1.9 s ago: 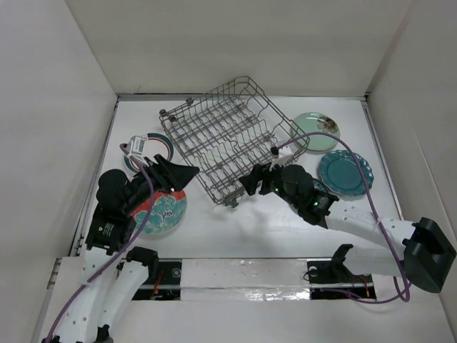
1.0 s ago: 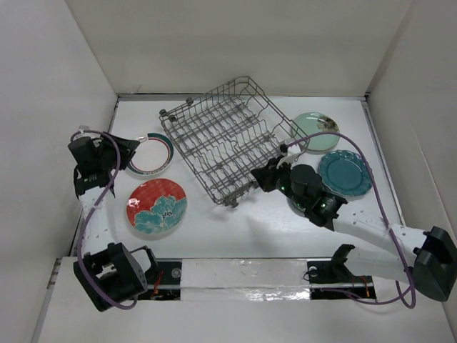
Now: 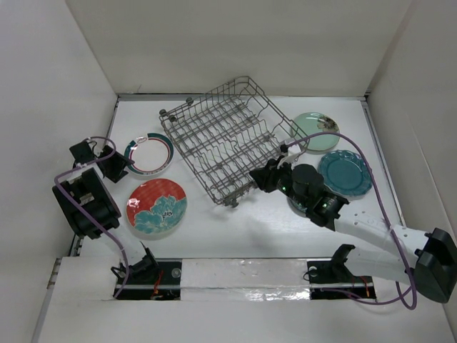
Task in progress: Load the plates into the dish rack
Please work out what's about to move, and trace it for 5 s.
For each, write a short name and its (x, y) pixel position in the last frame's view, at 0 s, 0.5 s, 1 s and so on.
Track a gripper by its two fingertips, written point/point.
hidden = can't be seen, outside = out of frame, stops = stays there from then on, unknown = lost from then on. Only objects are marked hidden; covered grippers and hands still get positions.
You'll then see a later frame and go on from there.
white plate with green and red rim: (149, 154) (149, 154) (149, 154) (147, 149) (140, 136) (160, 131) (169, 141) (178, 147) (189, 139) (248, 101) (263, 102)
robot's left gripper: (126, 170)/(132, 161) (127, 169)/(131, 162) (129, 166)/(131, 162) (126, 159)/(127, 157) (117, 147)/(118, 145) (136, 136)/(137, 134) (144, 156)/(146, 155) (152, 159)/(154, 158) (161, 159)/(164, 158) (180, 168)/(189, 171) (181, 169)/(188, 171)
robot's right gripper: (250, 171)/(253, 170) (248, 173)/(252, 172) (249, 173)/(252, 172) (249, 173)/(252, 172) (248, 173)/(253, 171) (238, 178)/(255, 169) (218, 146)/(236, 140) (197, 154)/(210, 147) (205, 142)/(205, 142) (262, 106)/(263, 106) (276, 102)/(277, 102)

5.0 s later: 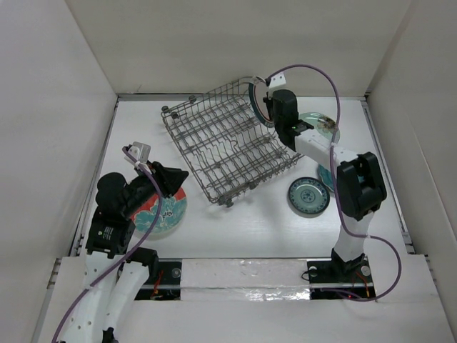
white plate with green and red rim: (263, 102) (261, 111) stops
red plate with teal flower: (156, 206) (156, 206) (156, 206) (156, 206) (156, 206) (156, 206) (156, 206) (155, 205) (151, 203) (160, 181) (215, 119)
robot's left gripper: (181, 169)/(188, 171) (181, 170)/(188, 173) (182, 171)/(189, 173) (181, 171)/(189, 173) (181, 172)/(183, 173) (176, 172)/(185, 176) (173, 174)/(183, 179) stops
robot's right gripper: (276, 102)/(277, 102) (274, 107)/(274, 107) (273, 112)/(277, 111) (272, 110)/(283, 110) (225, 142)/(225, 142) (183, 208)/(185, 207) (167, 225)/(181, 229) (162, 220)/(168, 225) (164, 219)/(164, 220) (179, 197)/(179, 197) (224, 132)/(224, 132)

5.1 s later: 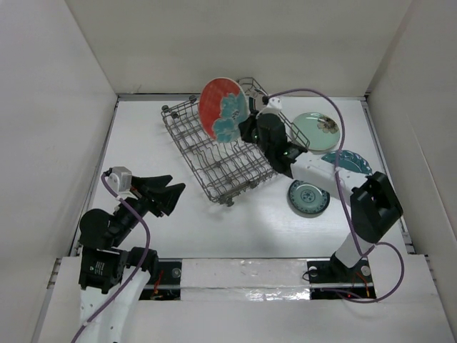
red plate with teal flower: (224, 110) (256, 109) (248, 116) stops
teal scalloped plate: (346, 173) (346, 173) (346, 173) (346, 173) (346, 173) (346, 173) (346, 173) (346, 173) (346, 173) (347, 171) (354, 162)
robot's right gripper: (239, 124)/(240, 124) (273, 115)/(273, 115) (266, 119)/(266, 119) (270, 115)/(270, 115) (268, 121)/(268, 121) (260, 117)/(270, 116) (289, 124)/(289, 124) (356, 172)/(365, 187) (343, 183)/(348, 199) (342, 187)/(342, 187) (359, 183)/(359, 183)

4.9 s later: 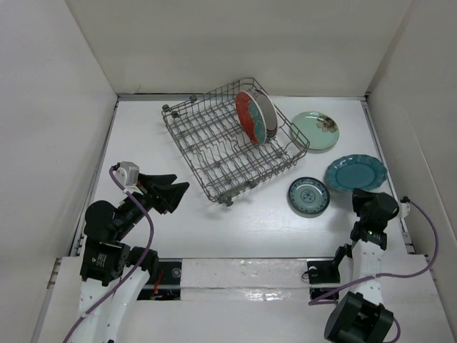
teal scalloped plate: (356, 173) (348, 116) (245, 124) (244, 120) (243, 122) (241, 123) stops
robot's right gripper: (355, 187)/(355, 188) (376, 140)/(377, 141) (267, 107)/(268, 107) (246, 101)/(246, 101) (245, 101)/(245, 101) (242, 104)/(243, 104) (237, 110)/(240, 108) (237, 102)/(252, 98) (336, 95)/(336, 96) (333, 134)/(339, 146) (327, 139)/(327, 139)

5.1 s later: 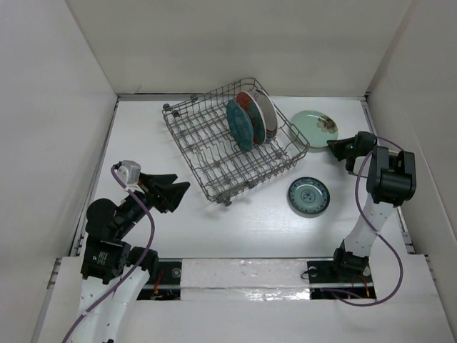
pale green floral plate: (314, 129) (322, 107) (268, 112) (224, 118) hidden hidden hidden (226, 132) stops
small blue patterned plate: (308, 196) (308, 196) (308, 196) (308, 196) (308, 196) (308, 196) (308, 196) (308, 196) (308, 196) (309, 195) (314, 185)
robot's left gripper: (177, 175)/(189, 181) (177, 175)/(189, 181) (177, 175)/(188, 182) (176, 175)/(188, 182) (176, 175)/(188, 182) (176, 175)/(188, 182) (176, 176)/(188, 182) (181, 178)/(183, 179) (185, 183)/(190, 183) (182, 181)/(189, 182) (181, 180)/(189, 181)
robot's right gripper: (329, 142)/(329, 142) (345, 108)/(345, 108) (268, 79)/(268, 79) (238, 109)/(238, 109) (236, 109)/(236, 109) (230, 118)/(230, 118) (226, 122)/(231, 120) (237, 110)/(253, 107) (327, 174)/(342, 188) (325, 186)/(335, 200) (324, 193)/(324, 193)

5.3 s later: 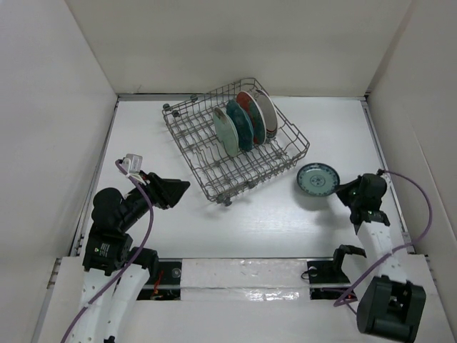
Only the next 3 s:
small blue patterned plate: (318, 179) (276, 132) hidden hidden hidden hidden (214, 141)
robot's right gripper: (335, 186)/(335, 186) (277, 127)/(277, 127) (222, 116)/(222, 116) (220, 124)/(220, 124) (211, 141)/(222, 134) (219, 130)/(246, 121) (278, 155)/(299, 153)

